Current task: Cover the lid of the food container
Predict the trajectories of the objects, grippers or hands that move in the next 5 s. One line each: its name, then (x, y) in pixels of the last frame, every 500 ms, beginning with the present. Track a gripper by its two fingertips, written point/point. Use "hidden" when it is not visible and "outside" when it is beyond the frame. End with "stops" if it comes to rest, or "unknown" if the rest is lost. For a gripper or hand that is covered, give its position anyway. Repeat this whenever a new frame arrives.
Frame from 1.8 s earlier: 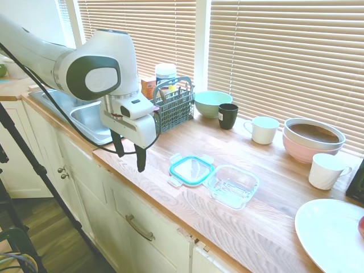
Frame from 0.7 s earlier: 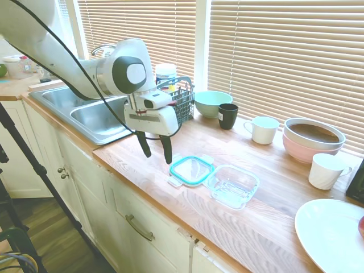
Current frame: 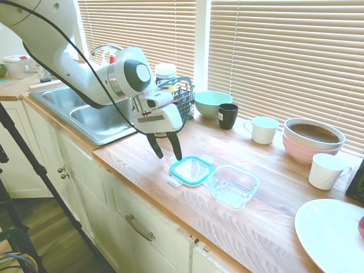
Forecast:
clear lid with teal rim: (192, 171) (192, 171) (192, 171) (192, 171) (194, 171) (197, 172) (198, 168) (196, 161) (195, 155) (194, 151) (193, 148)
gripper: (177, 154)/(162, 153) (185, 156)/(170, 156) (187, 154)/(173, 156) (188, 155)/(175, 157) (187, 156)/(176, 158) (186, 157)/(180, 159) (185, 158)/(184, 158) (186, 152)/(186, 152) (185, 134)/(185, 134) (184, 126)/(184, 126) (190, 121)/(190, 121)

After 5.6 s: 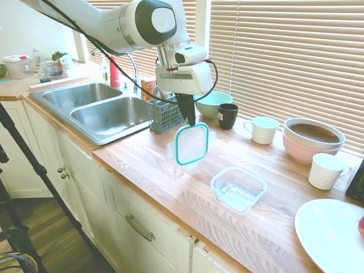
clear lid with teal rim: (192, 144) (202, 143) (215, 146) (222, 150) (228, 157) (232, 164) (235, 170) (234, 175) (233, 179) stops
clear glass food container: (239, 189) (239, 189) (239, 189) (239, 189) (239, 189) (239, 189) (238, 189) (236, 187) (234, 185) (233, 186) (231, 184)
gripper: (192, 120)/(192, 120) (200, 117)/(200, 117) (218, 121)/(218, 121) (225, 124)/(225, 124) (240, 135)/(240, 135) (255, 148)/(255, 148) (261, 161)/(261, 161) (267, 176)/(267, 176) (261, 185)/(261, 185) (258, 189)/(258, 189) (258, 193)/(258, 193)

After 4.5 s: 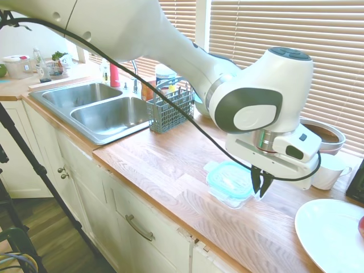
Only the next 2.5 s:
gripper: (259, 189)/(259, 189) (257, 192)/(257, 192) (264, 198)/(264, 198) (246, 193)/(246, 193) (211, 173)/(210, 172) (201, 158)/(185, 152)

